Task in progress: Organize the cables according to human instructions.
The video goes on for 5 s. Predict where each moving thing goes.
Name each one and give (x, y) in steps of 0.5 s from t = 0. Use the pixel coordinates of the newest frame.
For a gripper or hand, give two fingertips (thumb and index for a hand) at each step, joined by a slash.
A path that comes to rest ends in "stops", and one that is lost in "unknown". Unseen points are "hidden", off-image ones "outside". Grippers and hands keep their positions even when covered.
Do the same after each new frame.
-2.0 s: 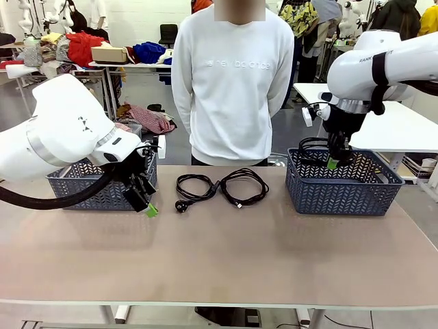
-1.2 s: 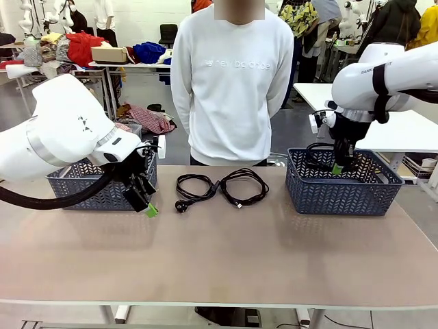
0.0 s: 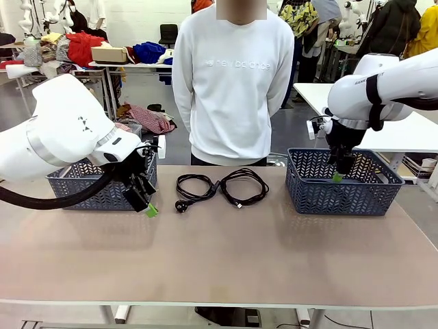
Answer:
hand on the right: outside outside outside outside outside outside outside outside (277, 132)/(283, 135) (302, 131)/(311, 138) (306, 130)/(316, 139)
robot's right gripper: (332, 165)/(336, 180) (333, 160)/(337, 175) (333, 159)/(336, 174) (332, 158)/(334, 173) (331, 156)/(330, 170) (321, 166)/(319, 182) (309, 177)/(307, 195) stops

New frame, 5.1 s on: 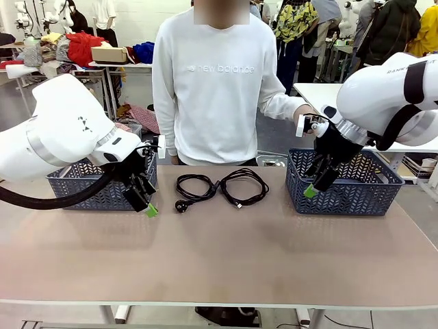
hand on the left: (177, 169)/(175, 175) (182, 169)/(181, 175) (189, 168)/(187, 174) (191, 167)/(190, 173) stops
hand on the right: (305, 130)/(315, 139) (311, 128)/(322, 138) outside outside (328, 132)/(338, 143) (328, 132)/(338, 143) (328, 131)/(338, 142) (327, 131)/(337, 141) outside outside outside
robot's right gripper: (309, 177)/(307, 195) (303, 175)/(298, 191) (280, 170)/(268, 182) (264, 173)/(249, 185) (260, 175)/(245, 186) (260, 175)/(245, 187) (256, 183)/(238, 193) (250, 186)/(230, 195) (245, 188)/(225, 196) (244, 188)/(223, 196) (241, 192)/(225, 198)

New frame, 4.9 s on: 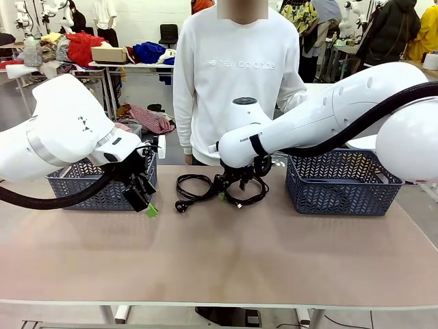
black cable with silver connector: (244, 188) (244, 188) (246, 186) (252, 186) (256, 176) (254, 156) (261, 138) (281, 136) (304, 138) (321, 143) (327, 151)
robot's right gripper: (242, 191)/(224, 198) (237, 194)/(229, 197) (232, 195)/(231, 196) (236, 194)/(233, 195) (241, 183)/(238, 183) (241, 163)/(238, 164) (256, 147)/(254, 149) (284, 141)/(284, 143) (311, 146)/(310, 148) (325, 155)/(325, 157) (335, 163)/(335, 165)

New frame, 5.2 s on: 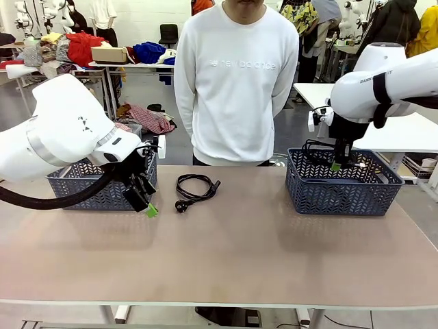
black cable with silver connector: (330, 154) (328, 171) (326, 185) stops
robot's right gripper: (336, 166)/(336, 168) (335, 165)/(335, 174) (336, 160)/(337, 176) (338, 160)/(338, 177) (337, 158)/(336, 175) (335, 155)/(333, 171) (329, 142)/(321, 156) (312, 152)/(301, 165) (298, 171)/(285, 184) (292, 175)/(280, 189) (293, 174)/(280, 188)

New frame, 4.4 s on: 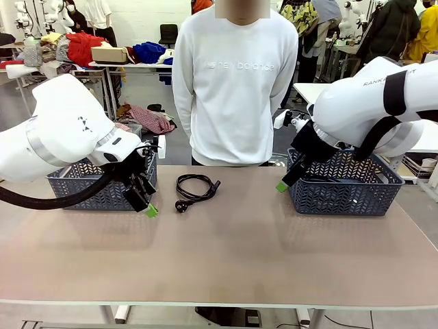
robot's right gripper: (292, 174)/(280, 189) (293, 174)/(280, 188) (293, 174)/(280, 188) (293, 174)/(280, 188) (293, 174)/(280, 188) (283, 168)/(273, 183) (253, 160)/(256, 177) (238, 165)/(251, 181) (236, 165)/(249, 181) (236, 165)/(249, 181) (222, 170)/(236, 185)

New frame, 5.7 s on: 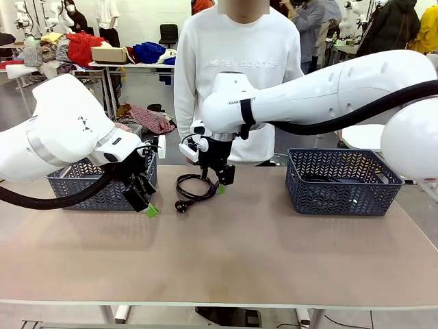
black power cord with round plug: (196, 192) (196, 192) (196, 192) (196, 192) (197, 192) (197, 192) (197, 193) (199, 187) (208, 170) (230, 153) (263, 144)
hand on the right: (331, 130)/(341, 141) outside outside outside outside outside outside outside outside (277, 155)/(281, 160) outside
robot's right gripper: (206, 179)/(221, 193) (202, 185)/(216, 198) (200, 189)/(214, 202) (200, 190)/(212, 203) (202, 194)/(210, 203) (206, 198)/(207, 200) (206, 197)/(207, 199) (206, 195)/(207, 197) (212, 170)/(213, 172) (237, 150)/(237, 153) (271, 141)/(271, 143)

